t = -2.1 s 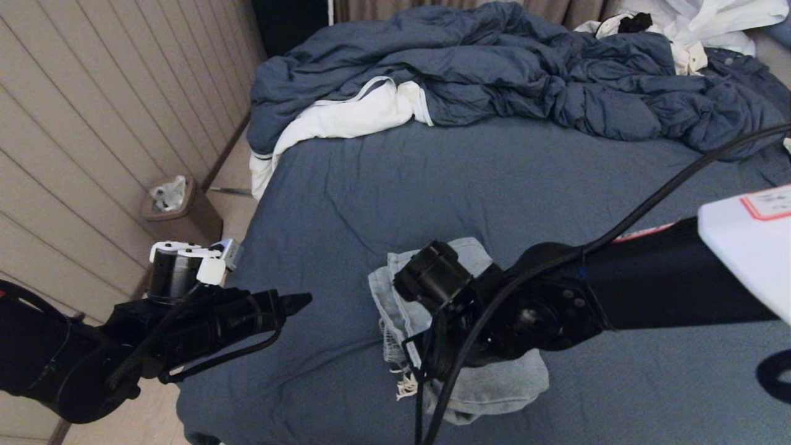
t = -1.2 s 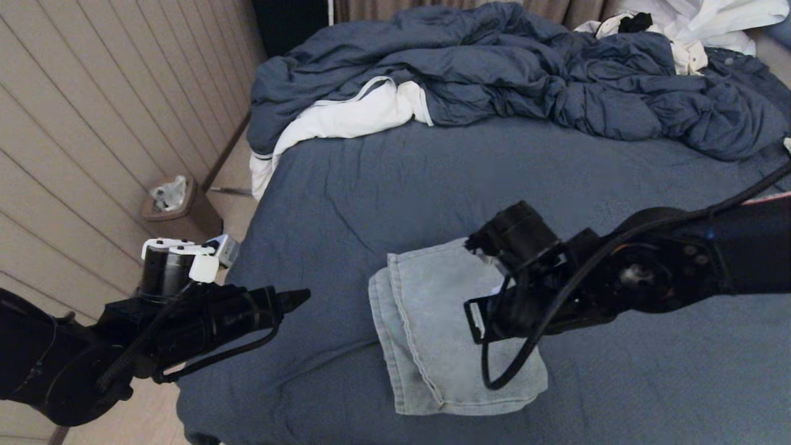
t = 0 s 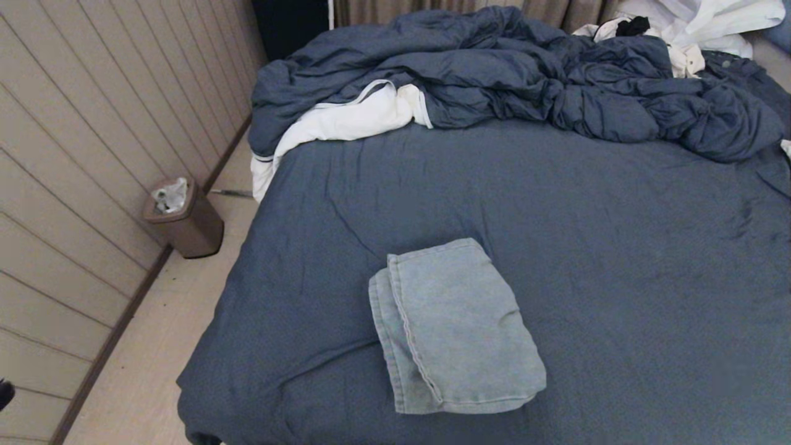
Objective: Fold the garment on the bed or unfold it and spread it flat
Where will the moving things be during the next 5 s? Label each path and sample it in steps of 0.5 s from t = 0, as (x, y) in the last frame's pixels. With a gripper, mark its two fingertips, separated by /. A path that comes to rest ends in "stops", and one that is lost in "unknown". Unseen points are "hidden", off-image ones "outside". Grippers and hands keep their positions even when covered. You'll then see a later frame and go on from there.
robot's left gripper: outside/(13, 388) outside outside outside outside outside outside stops

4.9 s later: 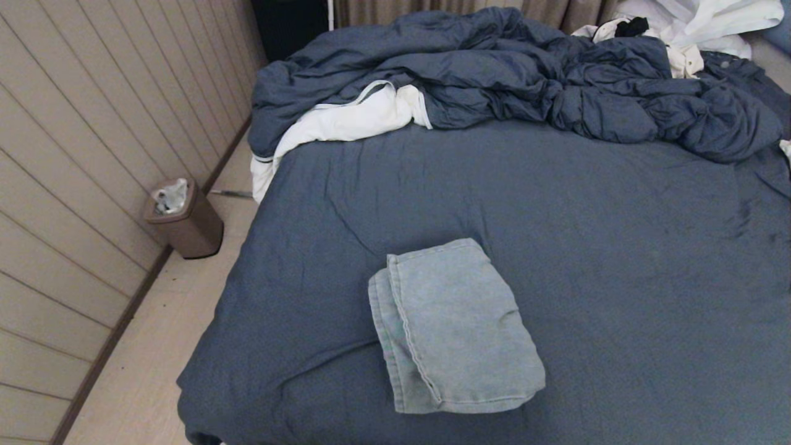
robot's right gripper: outside outside (652, 279)/(655, 279) (494, 322)/(496, 321) (417, 364)/(451, 337) (363, 374)/(407, 337) (367, 355)/(414, 320) (363, 346)/(413, 310) (365, 343)/(414, 307) (367, 344)/(415, 309) (380, 336)/(406, 317)

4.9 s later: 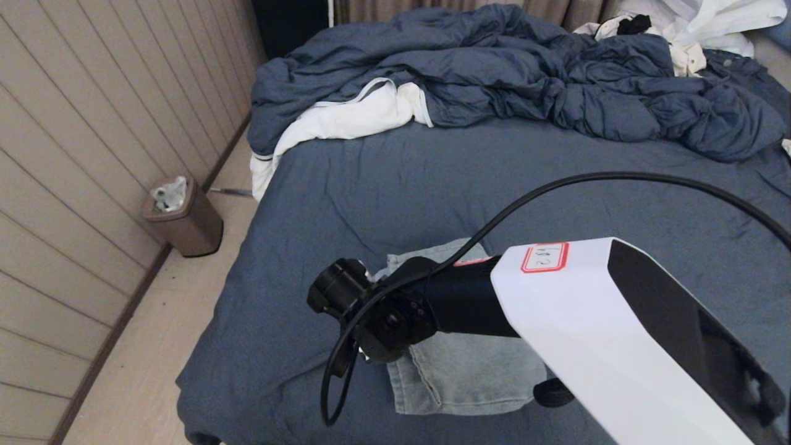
light blue denim shorts: (456, 329) (456, 324) (456, 320) (485, 314) (519, 308) (520, 311) stops
robot's right gripper: (379, 337)/(408, 315) (393, 325)/(395, 323) (417, 282)/(420, 281) (509, 250)/(512, 249) (603, 251)/(606, 251) (637, 258)/(641, 257) (635, 273)/(653, 272) (621, 269)/(669, 267) (581, 296)/(584, 296) (569, 312)/(571, 312) (613, 335)/(614, 335)

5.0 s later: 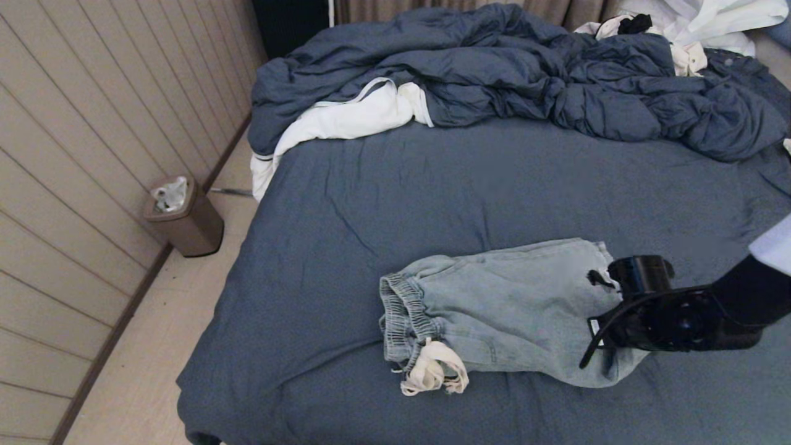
robot's left gripper: outside outside outside outside (120, 265)/(176, 242) (274, 265)/(338, 246) (332, 279)/(389, 268) (356, 282)/(410, 277) (383, 276)/(416, 274) (405, 277)/(406, 277) (406, 271)/(411, 271)
robot's right gripper: (613, 335)/(614, 335) (669, 353)/(671, 353) (695, 317)/(698, 317) (701, 252)/(703, 253) (652, 238)/(653, 239) (606, 269)/(608, 270) (602, 282)/(603, 282) (602, 284)/(604, 284) (603, 284)/(604, 285) (600, 281)/(601, 281) (590, 261)/(597, 262)

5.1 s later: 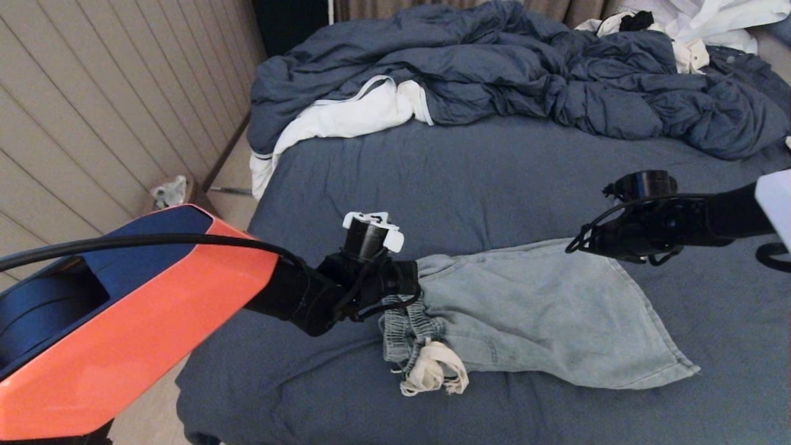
robot's left gripper: (400, 271)/(414, 272) (384, 272)/(421, 273) (379, 276)/(423, 279) (390, 287)/(417, 289) (412, 287)/(414, 287) (421, 291)/(423, 292) (430, 303)/(432, 303) (431, 304)/(433, 304) (430, 305)/(432, 306) (426, 302)/(428, 302) (425, 294)/(427, 294)
robot's right gripper: (582, 251)/(599, 255) (568, 233)/(604, 241) (564, 235)/(608, 244) (563, 234)/(609, 244) (564, 233)/(611, 243) (564, 232)/(612, 242) (565, 240)/(614, 249) (567, 242)/(617, 251) (579, 247)/(607, 252) (589, 255)/(592, 255) (593, 247)/(596, 248)

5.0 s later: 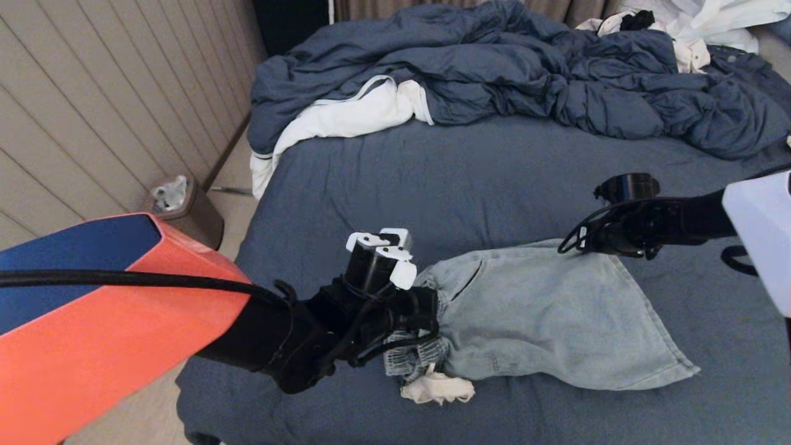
light blue denim shorts: (535, 318) (525, 300) (511, 293) (498, 302) (493, 318) (500, 332) (503, 346) (503, 358) stops
robot's left gripper: (425, 294)/(427, 294) (411, 275)/(413, 275) (360, 275)/(362, 275) (340, 307)/(343, 307) (328, 355)/(331, 356) (361, 407)/(363, 409) (361, 434)/(363, 436) (347, 440)/outside (339, 430)/outside (334, 357)/(387, 374) (379, 315)/(387, 316)
robot's right gripper: (593, 247)/(596, 248) (601, 232)/(603, 232) (632, 208)/(635, 209) (634, 238)/(638, 239) (630, 299)/(633, 299) (642, 364)/(645, 364) (657, 423)/(664, 423) (638, 438)/(688, 437) (617, 403)/(681, 402) (565, 317)/(603, 320) (561, 278)/(563, 278)

